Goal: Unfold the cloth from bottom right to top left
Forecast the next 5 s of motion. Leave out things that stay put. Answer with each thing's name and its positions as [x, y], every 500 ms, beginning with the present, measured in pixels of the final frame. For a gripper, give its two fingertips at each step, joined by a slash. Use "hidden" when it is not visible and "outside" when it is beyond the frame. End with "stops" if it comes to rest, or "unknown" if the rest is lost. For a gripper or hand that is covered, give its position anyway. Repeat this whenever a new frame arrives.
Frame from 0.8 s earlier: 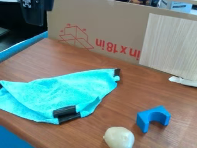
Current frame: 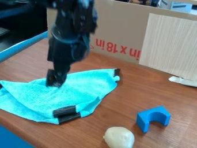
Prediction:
black robot gripper: [50, 85]/[57, 86] [52, 99]/[58, 102] [54, 113]/[59, 117] [59, 114]/[62, 124] [64, 108]/[66, 124] [64, 105]/[66, 122] [63, 103]/[65, 121] [63, 102]/[65, 118] [63, 102]/[64, 116] [62, 103]/[64, 116] [62, 104]/[63, 116]

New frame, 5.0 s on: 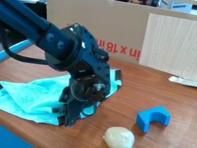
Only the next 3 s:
turquoise cloth with black taped corners: [58, 95] [58, 96] [58, 96] [58, 96] [58, 92] [59, 88] [59, 86]
black robot gripper: [62, 104]/[63, 116] [62, 104]/[63, 119] [60, 107]/[62, 116] [59, 109]/[61, 114] [59, 89]/[62, 93] [59, 64]/[62, 67] [60, 49]/[63, 51]

